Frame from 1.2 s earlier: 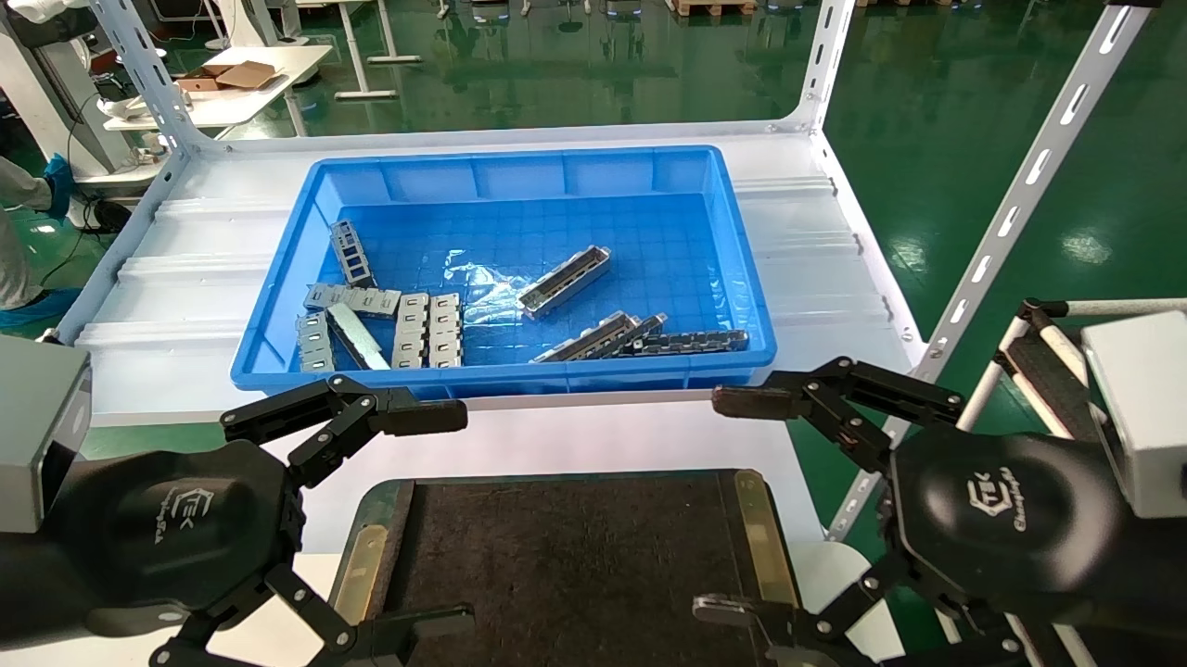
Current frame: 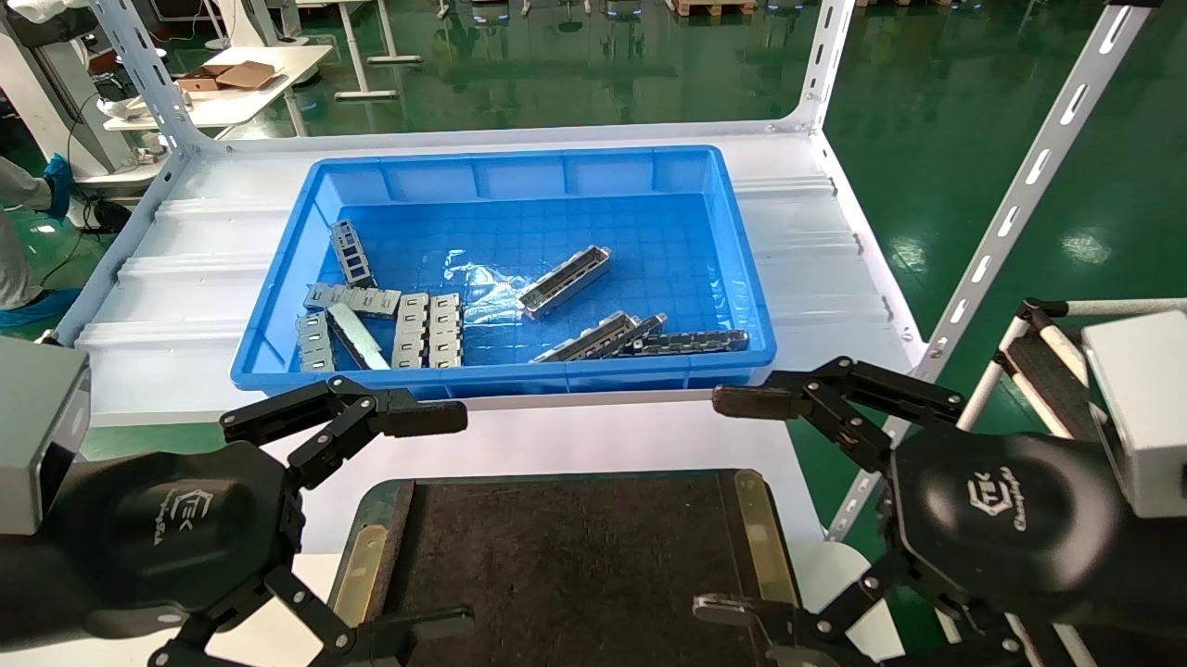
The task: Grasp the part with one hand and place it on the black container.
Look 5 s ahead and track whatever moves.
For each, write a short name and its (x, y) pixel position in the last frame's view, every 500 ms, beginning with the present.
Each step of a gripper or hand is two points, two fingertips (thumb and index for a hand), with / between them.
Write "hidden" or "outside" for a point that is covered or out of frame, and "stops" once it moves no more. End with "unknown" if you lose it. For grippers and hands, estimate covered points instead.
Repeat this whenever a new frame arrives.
slotted gray metal part: (564, 280) (564, 280) (564, 280) (564, 280) (564, 280) (564, 280) (564, 280) (564, 280) (564, 270) (576, 245) (600, 259)
robot's left gripper: (454, 569)/(448, 416) (491, 450)/(462, 340) (538, 346)/(498, 269) (569, 292)/(524, 236) (579, 282)/(531, 238) (573, 287)/(524, 248) (566, 297)/(518, 262) (560, 300)/(524, 275) (553, 289)/(536, 277) (558, 252)/(545, 242) (579, 271)/(568, 256)
robot's right gripper: (773, 590)/(775, 428) (773, 590)/(775, 428) (773, 590)/(775, 428) (773, 590)/(775, 428) (773, 590)/(775, 428) (773, 590)/(775, 428) (770, 585)/(772, 430) (756, 561)/(759, 445) (743, 524)/(745, 473) (740, 503)/(741, 491) (740, 501)/(741, 493)

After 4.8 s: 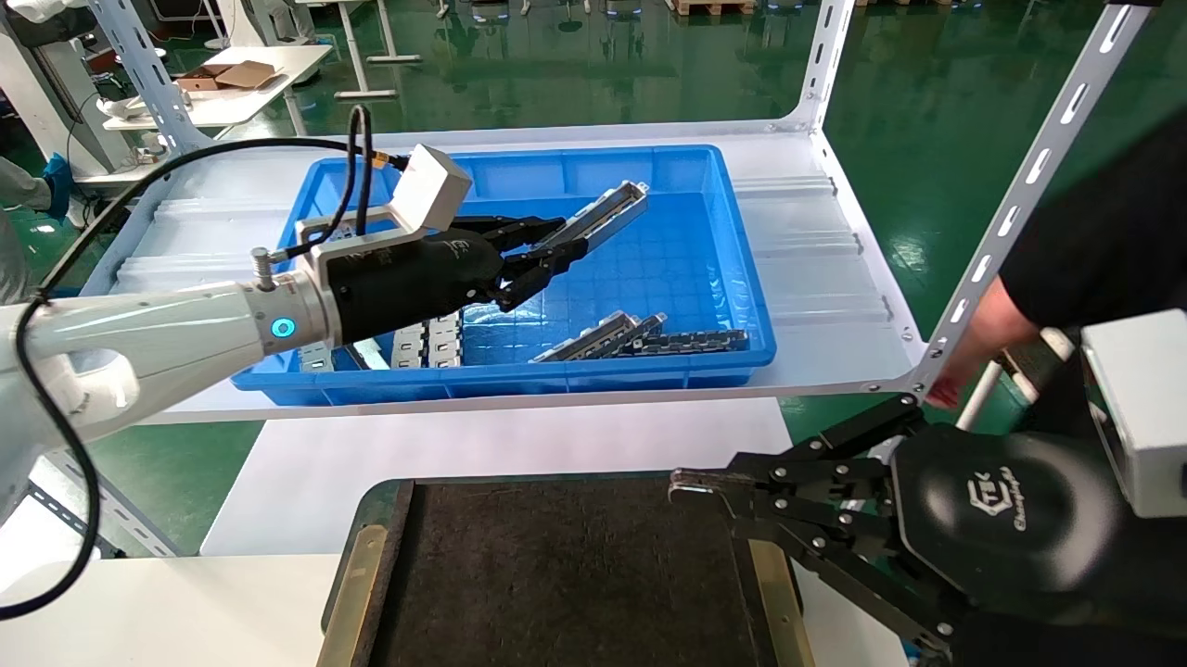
slotted gray metal part: (590, 224) (621, 327) (649, 529) (611, 585) (617, 549) (610, 524) (599, 524) stops
human hand on the left: (929, 398)/(942, 409) (870, 429)/(880, 450) outside (887, 224)/(875, 237) outside outside outside outside outside outside outside
human hand on the right: outside outside (1055, 302)/(1065, 321) (1106, 280)/(1106, 301) (953, 391)/(963, 415) outside outside outside outside outside outside
robot's left gripper: (572, 253)/(560, 240) (590, 350)/(581, 333) (609, 541)/(602, 520) (597, 599)/(586, 586) (610, 568)/(596, 563) (606, 541)/(592, 541) (597, 536)/(583, 538) (596, 543)/(582, 546) (602, 539)/(578, 543) (606, 528)/(562, 527) (599, 546)/(547, 520)
robot's right gripper: (740, 501)/(741, 493) (740, 501)/(741, 493) (740, 501)/(741, 493) (740, 501)/(741, 493) (740, 501)/(741, 493) (740, 501)/(741, 493) (740, 501)/(741, 493) (740, 501)/(741, 493) (741, 512)/(742, 483) (750, 547)/(753, 454) (766, 579)/(768, 434)

